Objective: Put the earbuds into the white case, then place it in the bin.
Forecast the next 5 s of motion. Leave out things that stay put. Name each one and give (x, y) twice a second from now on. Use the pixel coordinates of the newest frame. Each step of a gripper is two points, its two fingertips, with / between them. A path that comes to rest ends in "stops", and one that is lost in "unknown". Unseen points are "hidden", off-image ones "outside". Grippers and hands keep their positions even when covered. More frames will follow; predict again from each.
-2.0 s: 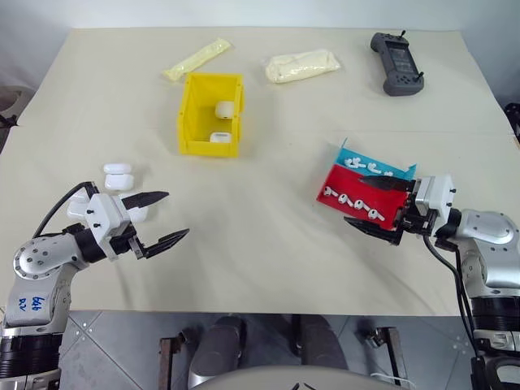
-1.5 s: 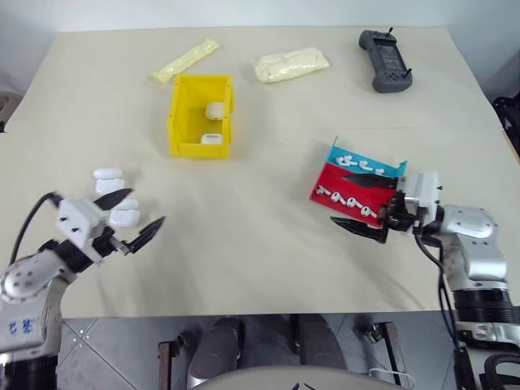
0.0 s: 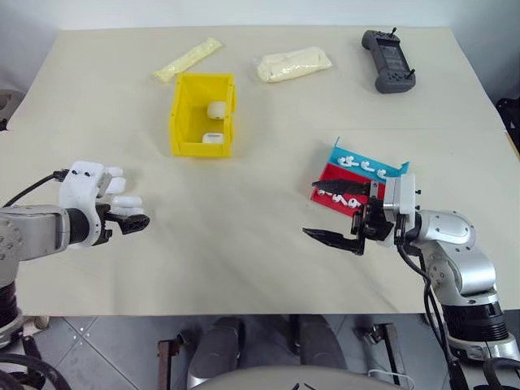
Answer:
white earbud case: (128, 209) (131, 208) (128, 208) (130, 179) (172, 177) (237, 173) (299, 194) (303, 208) stops
left gripper: (114, 209)/(149, 220) (119, 211)/(154, 216) (118, 211)/(147, 213) (119, 182)/(152, 184) (160, 173)/(194, 188) (232, 163)/(258, 189) (302, 175)/(315, 217) (310, 187)/(318, 234) stops
right gripper: (312, 184)/(302, 229) (312, 184)/(301, 230) (312, 185)/(301, 231) (311, 183)/(301, 227) (320, 182)/(308, 227) (367, 181)/(345, 223) (419, 190)/(389, 227) (412, 202)/(388, 236) (381, 193)/(369, 223) (373, 196)/(369, 220) (375, 202)/(375, 219)

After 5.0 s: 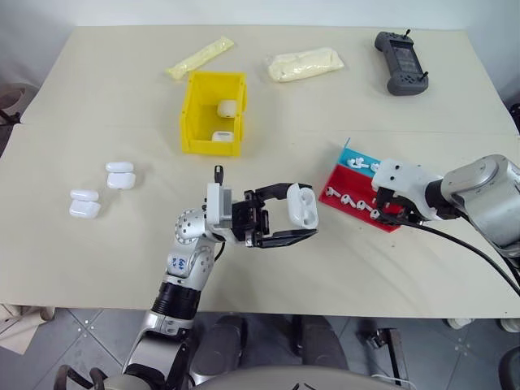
white earbud case: (302, 206) (302, 204) (301, 203) (300, 203) (299, 203) (296, 201) (289, 199) (291, 200) stops
white earbud: (378, 215) (378, 215) (377, 215) (378, 218) (370, 208) (342, 180) (314, 175) (298, 180) (296, 184) (298, 191) (299, 192)
left gripper: (310, 187)/(318, 232) (310, 185)/(318, 229) (309, 183)/(317, 227) (308, 183)/(315, 226) (307, 184)/(313, 226) (305, 184)/(309, 225) (298, 184)/(301, 224) (299, 185)/(303, 224) (299, 185)/(302, 224) (301, 184)/(305, 223) (303, 183)/(306, 223)
right gripper: (375, 202)/(375, 219) (371, 206)/(372, 217) (372, 207)/(372, 217) (375, 212)/(373, 221) (368, 204)/(366, 213) (340, 176)/(336, 186) (313, 169)/(306, 182) (296, 172)/(290, 185) (295, 175)/(290, 192) (298, 170)/(292, 205) (372, 177)/(347, 214)

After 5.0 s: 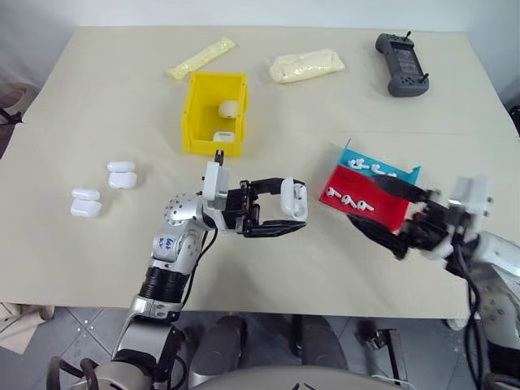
white earbud case: (294, 199) (293, 202) (300, 204) (303, 205) (302, 203) (302, 201) (302, 199) (304, 194) (306, 190) (309, 185) (307, 182)
white earbud: (299, 192) (298, 195) (305, 196) (308, 197) (306, 195) (306, 193) (306, 191) (308, 187) (310, 182) (312, 178) (310, 175)
white earbud: (393, 177) (389, 175) (391, 176) (392, 177) (391, 179) (391, 178) (385, 176) (363, 172) (340, 169) (318, 176) (314, 181)
left gripper: (303, 183)/(306, 223) (301, 186)/(305, 225) (308, 187)/(312, 226) (310, 188)/(315, 226) (309, 187)/(314, 224) (308, 185)/(314, 223) (307, 183)/(315, 221) (309, 179)/(317, 216) (311, 175)/(319, 211) (313, 172)/(321, 207) (311, 169)/(319, 204)
right gripper: (372, 177)/(347, 214) (455, 221)/(423, 247) (433, 156)/(408, 187) (406, 152)/(391, 178) (394, 164)/(387, 183) (391, 168)/(386, 182) (384, 171)/(381, 179) (361, 167)/(358, 175) (339, 163)/(336, 171) (318, 170)/(314, 177) (315, 175)/(312, 183)

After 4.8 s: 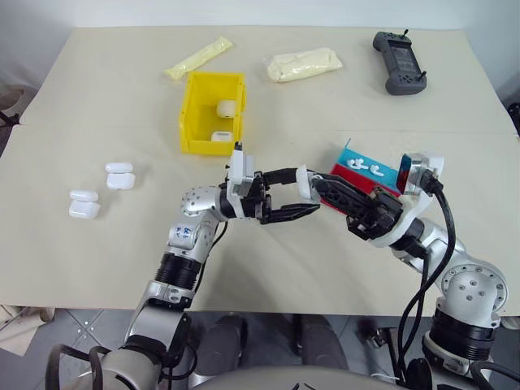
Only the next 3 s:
white earbud case: (308, 184) (306, 179) (289, 188) (285, 203) (286, 203) (238, 164) (202, 83)
left gripper: (312, 171)/(320, 206) (310, 166)/(318, 201) (292, 174)/(297, 208) (288, 186)/(291, 221) (291, 187)/(292, 219) (232, 153)/(251, 175) (188, 80)/(219, 85)
right gripper: (314, 174)/(310, 180) (317, 177)/(313, 187) (318, 179)/(314, 188) (295, 187)/(293, 191) (310, 202)/(308, 206) (366, 152)/(341, 180) (361, 147)/(331, 181)

